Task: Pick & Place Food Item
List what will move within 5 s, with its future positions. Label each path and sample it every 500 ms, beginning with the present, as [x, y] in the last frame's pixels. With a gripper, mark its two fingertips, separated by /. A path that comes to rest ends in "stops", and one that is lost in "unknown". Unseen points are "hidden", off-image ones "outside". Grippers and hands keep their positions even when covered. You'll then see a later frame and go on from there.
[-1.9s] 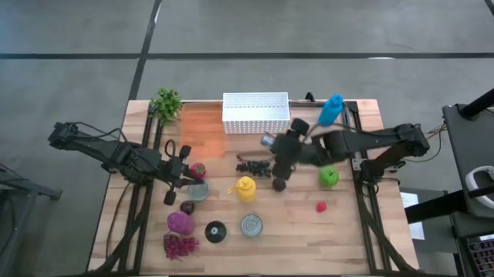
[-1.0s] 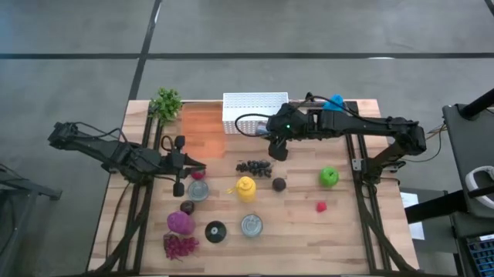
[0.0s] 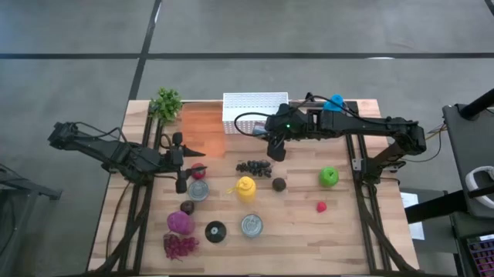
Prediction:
small blue-labelled tin can: [262, 129] [261, 129] [261, 129] [260, 129] [260, 129] [257, 131] [253, 135] [247, 140] [242, 145] [239, 147] [238, 148]
robot's left gripper: [206, 155]/[207, 167] [206, 155]/[207, 166] [206, 154]/[207, 167] [205, 150]/[208, 171] [205, 149]/[208, 173] [205, 149]/[208, 172] [206, 148]/[209, 171] [220, 136]/[226, 158] [229, 137]/[234, 158] stops
robot's right gripper: [263, 138]/[266, 129] [263, 138]/[265, 129] [262, 138]/[264, 129] [262, 138]/[264, 129] [262, 138]/[264, 128] [259, 138]/[261, 129] [253, 141]/[255, 131] [247, 146]/[247, 136] [242, 151]/[241, 141] [241, 155]/[239, 145] [240, 155]/[238, 145]

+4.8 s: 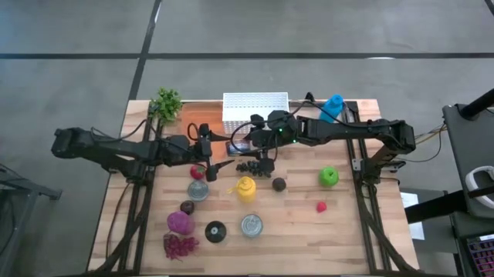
small blue-labelled tin can: [239, 147] [238, 148] [237, 150] [237, 151] [237, 150] [237, 150] [237, 151] [236, 150] [220, 141] [207, 129] [202, 119]
robot's left gripper: [231, 140]/[235, 160] [233, 140]/[237, 159] [241, 145]/[243, 158] [241, 147]/[242, 158] [240, 146]/[242, 156] [240, 147]/[242, 157] [240, 147]/[242, 157] [240, 147]/[242, 157] [222, 137]/[226, 147] [202, 128]/[208, 134] [200, 120]/[208, 124]
robot's right gripper: [240, 155]/[239, 145] [240, 155]/[238, 145] [240, 155]/[238, 145] [240, 155]/[238, 145] [240, 155]/[238, 142] [240, 161]/[237, 144] [241, 163]/[236, 142] [244, 156]/[241, 134] [260, 155]/[255, 132] stops

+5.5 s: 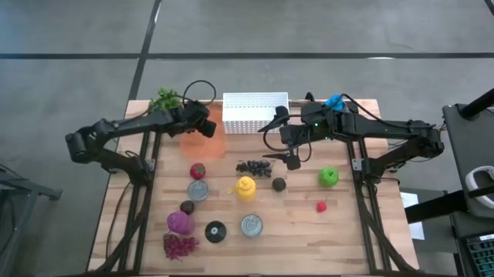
robot's left gripper: [196, 120]/[204, 123] [193, 120]/[201, 122] [192, 119]/[200, 120] [193, 116]/[200, 117] [193, 119]/[201, 120] [192, 118]/[202, 119] [191, 117]/[203, 118] [190, 115]/[203, 117] [188, 104]/[201, 107] [188, 106]/[200, 110] [197, 118]/[208, 126]

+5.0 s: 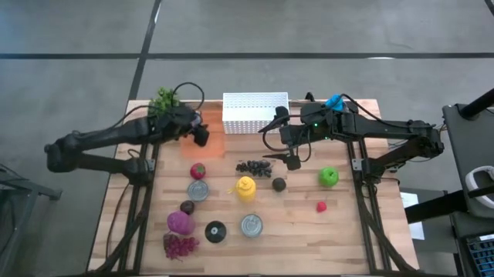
robot's left gripper: [197, 118]/[208, 126] [201, 134]/[210, 145] [203, 145]/[211, 157] stops
robot's right gripper: [264, 156]/[259, 134] [264, 157]/[260, 134] [265, 157]/[260, 135] [266, 158]/[262, 136] [273, 174]/[267, 154] [269, 180]/[264, 160] [264, 182]/[259, 164] [264, 178]/[261, 161] [261, 178]/[259, 165] [261, 173]/[260, 165] [264, 173]/[263, 166]

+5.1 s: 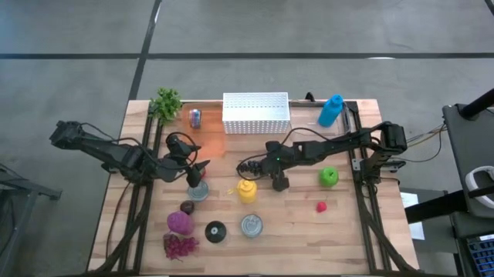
bunch of black grapes: [255, 168] [255, 168] [255, 168] [255, 168] [255, 167] [255, 167] [261, 162] [272, 147] [274, 130] [276, 114] [284, 92]
robot's right gripper: [264, 173]/[263, 166] [263, 172]/[262, 165] [265, 175]/[263, 168] [264, 175]/[262, 169] [263, 171]/[263, 168] [263, 170]/[263, 170] [264, 158]/[264, 158] [270, 141]/[270, 141] [272, 126]/[272, 126] [275, 108]/[275, 108] [285, 84]/[285, 84]

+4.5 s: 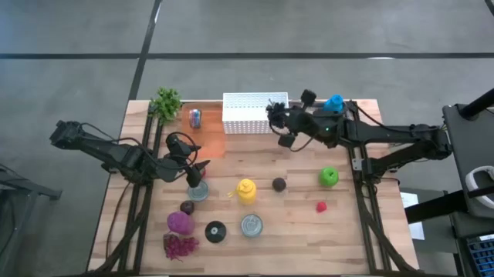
bunch of black grapes: [276, 114] [284, 92] [281, 94] [278, 99] [279, 103] [280, 107] [280, 107] [280, 108] [278, 108] [275, 110] [273, 110]
robot's right gripper: [275, 108]/[275, 108] [285, 84]/[285, 84] [281, 81]/[281, 81] [274, 87]/[274, 87] [275, 94]/[275, 94] [277, 99]/[277, 99] [278, 100]/[278, 100] [278, 100]/[278, 100] [278, 101]/[279, 99] [277, 103]/[280, 97] [279, 100]/[285, 93]

